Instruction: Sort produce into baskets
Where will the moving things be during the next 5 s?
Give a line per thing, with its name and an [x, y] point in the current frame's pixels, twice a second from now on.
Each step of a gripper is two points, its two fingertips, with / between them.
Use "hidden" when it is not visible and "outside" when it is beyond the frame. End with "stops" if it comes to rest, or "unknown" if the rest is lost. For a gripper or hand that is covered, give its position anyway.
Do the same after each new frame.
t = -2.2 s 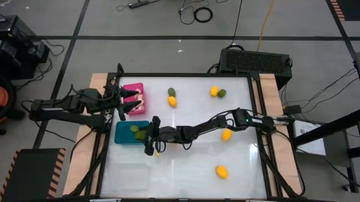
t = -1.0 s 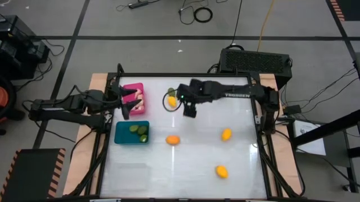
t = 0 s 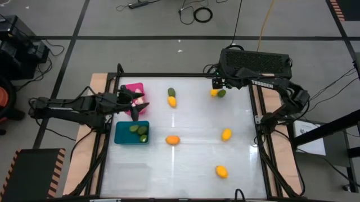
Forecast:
round green lime: [222, 93] [222, 93] [221, 94] [220, 95] [219, 96] [201, 98] [164, 118] [134, 128] [133, 129] [126, 131] [123, 132]
robot's left gripper: [145, 95]/[149, 103] [147, 95]/[151, 104] [147, 97]/[151, 105] [147, 97]/[151, 106] [148, 98]/[151, 107] [143, 93]/[146, 103] [141, 89]/[145, 97] [142, 92]/[145, 100] [142, 91]/[145, 100] [144, 93]/[147, 101] [157, 96]/[161, 104]
robot's right gripper: [221, 84]/[230, 83] [219, 87]/[226, 88] [220, 89]/[226, 91] [218, 92]/[225, 93] [217, 95]/[223, 96] [202, 96]/[207, 96] [163, 120]/[166, 117] [136, 133]/[139, 128] [134, 138]/[138, 130] [140, 142]/[145, 134] [179, 136]/[184, 129]

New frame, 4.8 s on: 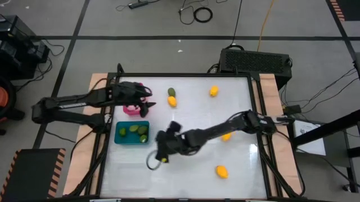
oval green lime: [172, 92] [172, 92] [172, 92] hidden hidden hidden hidden [152, 117] [137, 131] [133, 130] [130, 130]
robot's left gripper: [152, 95]/[155, 103] [164, 89]/[170, 93] [168, 83]/[175, 85] [168, 89]/[176, 90] [169, 91]/[176, 94] [171, 90]/[176, 92] [170, 86]/[174, 91] [151, 119]/[152, 126] [137, 133]/[138, 140] [133, 128]/[136, 134] [132, 124]/[137, 131]
robot's right gripper: [156, 143]/[160, 135] [196, 135]/[201, 130] [208, 131]/[214, 126] [207, 132]/[212, 127] [204, 131]/[210, 126] [200, 134]/[206, 128] [193, 137]/[198, 131] [178, 145]/[183, 140] [177, 154]/[181, 147] [174, 146]/[178, 140] [174, 147]/[178, 141]

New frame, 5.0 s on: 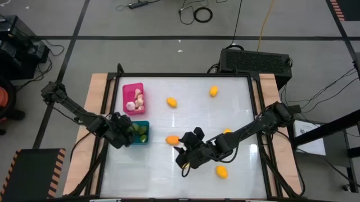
oval green lime: [130, 130] hidden hidden hidden [129, 139] hidden [129, 139] stops
robot's left gripper: [132, 124]/[137, 131] [139, 123]/[143, 133] [156, 137]/[155, 150] [166, 149]/[163, 162] [171, 155]/[166, 168] [173, 154]/[169, 166] [175, 137]/[175, 148] [177, 134]/[177, 145] [176, 134]/[176, 145] [176, 135]/[175, 146] [177, 138]/[176, 145]
robot's right gripper: [174, 147]/[178, 141] [174, 147]/[179, 141] [175, 148]/[179, 142] [181, 150]/[185, 144] stops

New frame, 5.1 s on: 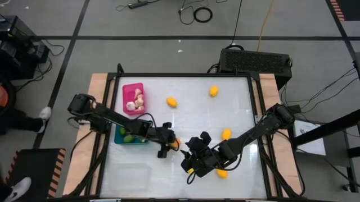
orange mango: [173, 143] [142, 162] [129, 176] [132, 176] [133, 176] hidden [131, 173] stops
robot's left gripper: [177, 141]/[176, 148] [147, 158]/[142, 166] [133, 172]/[128, 181] [133, 172]/[130, 181] [133, 171]/[129, 184] [143, 166]/[136, 178] [143, 139]/[139, 152] [141, 136]/[137, 149] [141, 138]/[137, 151] stops
robot's right gripper: [181, 150]/[185, 144] [181, 150]/[185, 144] [181, 149]/[185, 143] [179, 144]/[184, 137] [179, 142]/[183, 136] [180, 146]/[185, 140] [194, 166]/[198, 161] [210, 173]/[216, 169] [214, 167]/[222, 162] [216, 172]/[228, 167] [219, 174]/[231, 170]

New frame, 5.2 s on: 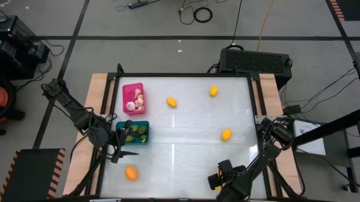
orange mango: [131, 173] [131, 173] [131, 173] [131, 173] [131, 173] [131, 173] [131, 173] [131, 173] [128, 173] [124, 174] [124, 174]
yellow lemon: [222, 172] [222, 172] [221, 171] [190, 166] [164, 168] [141, 176] [138, 173] stops
robot's left gripper: [143, 141]/[138, 154] [144, 141]/[139, 154] [148, 135]/[143, 148] [150, 128]/[146, 141] [150, 127]/[146, 140] [150, 127]/[146, 140] [150, 127]/[147, 140] [150, 127]/[147, 140] [151, 127]/[147, 139] [153, 125]/[149, 137] [163, 117]/[162, 129]
robot's right gripper: [218, 175]/[230, 171] [215, 175]/[226, 171] [217, 172]/[225, 168] [197, 168]/[203, 164] [154, 179]/[156, 171] [140, 183]/[142, 174] [138, 179]/[140, 170] [138, 179]/[140, 169] [138, 180]/[140, 167] [152, 175]/[155, 163] [181, 169]/[187, 160]

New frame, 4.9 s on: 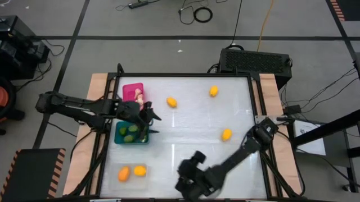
robot's left gripper: [161, 120]/[158, 132] [171, 104]/[172, 115] [170, 98]/[173, 107] [177, 101]/[178, 111] [177, 102]/[177, 111] [177, 104]/[178, 113] [177, 104]/[176, 114] [178, 99]/[178, 109] [175, 94]/[175, 104] [172, 95]/[171, 105] [171, 96]/[171, 105]
robot's right gripper: [176, 170]/[182, 160] [193, 162]/[200, 155] [198, 154]/[203, 147] [207, 151]/[212, 145] [207, 155]/[213, 149] [205, 156]/[211, 150] [201, 155]/[207, 149] [197, 157]/[202, 151] [196, 157]/[201, 150] [195, 158]/[201, 151] [192, 160]/[197, 153]

